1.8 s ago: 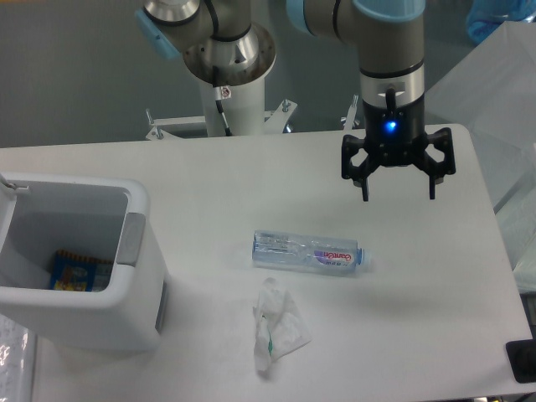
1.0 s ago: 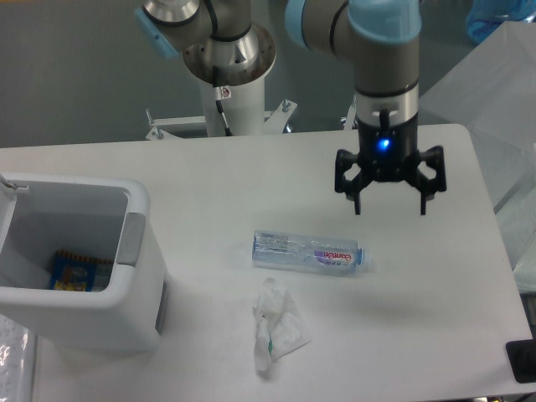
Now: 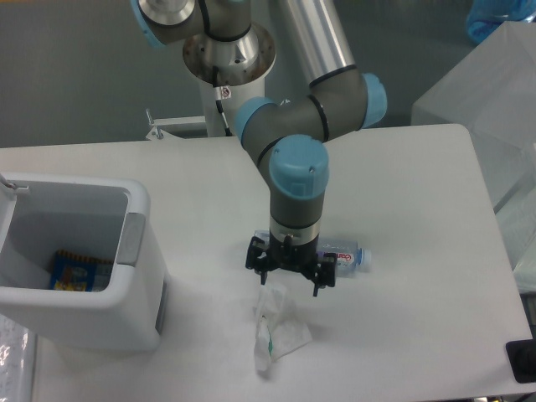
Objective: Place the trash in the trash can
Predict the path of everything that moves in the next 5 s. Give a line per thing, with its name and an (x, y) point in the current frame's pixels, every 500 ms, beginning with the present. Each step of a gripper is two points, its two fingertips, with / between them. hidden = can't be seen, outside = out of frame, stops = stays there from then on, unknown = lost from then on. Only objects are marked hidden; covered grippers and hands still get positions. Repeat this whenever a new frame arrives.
crumpled white plastic wrapper: (278, 326) (278, 326) (278, 326) (272, 333) (275, 348) (271, 337) (183, 270) (66, 223) (49, 229) (48, 241) (68, 263)
gripper: (312, 292)/(264, 281) (292, 300)/(247, 287) (290, 308)/(248, 296) (275, 304)/(275, 304) (291, 312)/(291, 312) (301, 313)/(301, 313) (218, 223)/(218, 223) (90, 187)/(90, 187) (56, 195)/(56, 195) (74, 214)/(74, 214) (93, 228)/(47, 195)

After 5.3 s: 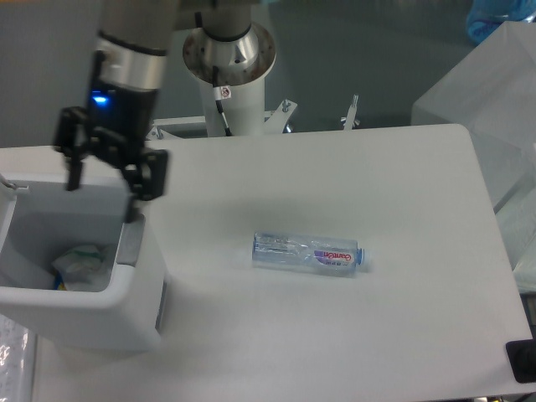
gripper: (110, 217)/(58, 186) (319, 211)/(254, 201) (403, 218)/(341, 212) (426, 231)/(384, 206) (420, 265)/(392, 230) (399, 281)/(380, 243) (378, 277)/(362, 238) (371, 275)/(358, 238) (363, 271)/(351, 232) (346, 271)/(334, 233) (344, 273)/(331, 235)

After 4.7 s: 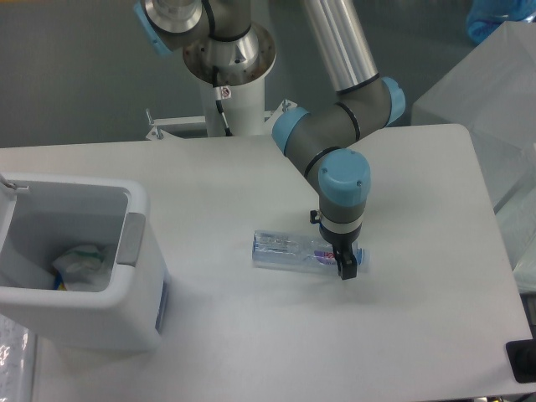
clear plastic water bottle: (309, 253) (308, 254) (309, 265) (309, 265) (310, 265) (312, 266) (313, 280) (314, 299) (273, 281) (174, 239) (107, 228)
gripper: (343, 273)/(332, 234) (343, 272)/(332, 237) (343, 270)/(332, 241) (344, 270)/(334, 241) (343, 269)/(334, 243) (345, 269)/(336, 243) (352, 285)/(337, 262) (353, 301)/(327, 281) (328, 278)/(288, 264) (233, 242)/(189, 228) (107, 228)/(65, 207)

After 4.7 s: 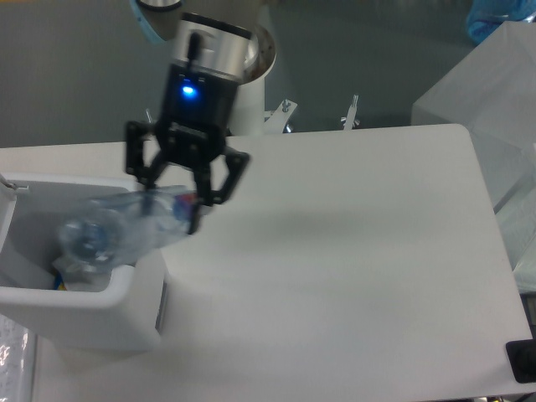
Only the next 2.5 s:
clear plastic water bottle: (131, 224) (95, 229) (60, 235) (36, 241) (66, 255) (95, 270)
gripper: (190, 228)/(145, 212) (91, 234)/(52, 213) (79, 240)/(41, 218) (79, 242)/(40, 219) (85, 232)/(29, 199) (202, 219)/(138, 199)

